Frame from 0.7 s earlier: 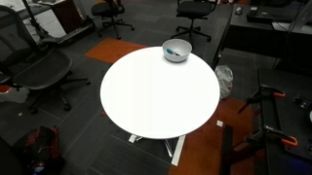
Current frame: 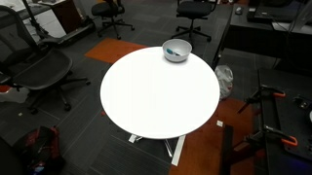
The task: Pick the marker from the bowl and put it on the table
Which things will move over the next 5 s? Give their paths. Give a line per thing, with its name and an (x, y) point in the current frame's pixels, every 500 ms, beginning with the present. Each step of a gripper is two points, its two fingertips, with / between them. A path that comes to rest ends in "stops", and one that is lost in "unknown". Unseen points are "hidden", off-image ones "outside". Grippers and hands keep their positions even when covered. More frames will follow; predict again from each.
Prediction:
gripper: (257, 3)/(250, 16) (236, 8)/(229, 21) (215, 17)/(205, 27) (200, 24)/(188, 33) (190, 33)/(177, 39) (186, 39)/(174, 45) (184, 41)/(172, 47) (183, 44)/(173, 51) (182, 47)/(172, 53) (179, 51)/(173, 55) (177, 53)/(175, 54)

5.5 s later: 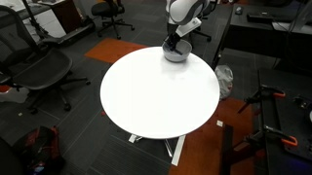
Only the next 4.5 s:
teal and black marker: (174, 49) (171, 38) (172, 38) (178, 49) (181, 61) (182, 70) (183, 75) (183, 79) stops
gripper: (174, 49)/(172, 50) (170, 37)/(168, 38) (171, 36)/(170, 38) (177, 49)/(176, 51) (181, 61)/(179, 63) (182, 69)/(180, 71) (183, 73)/(180, 78) (180, 62)/(172, 73) (180, 48)/(171, 60) (190, 34)/(181, 46)

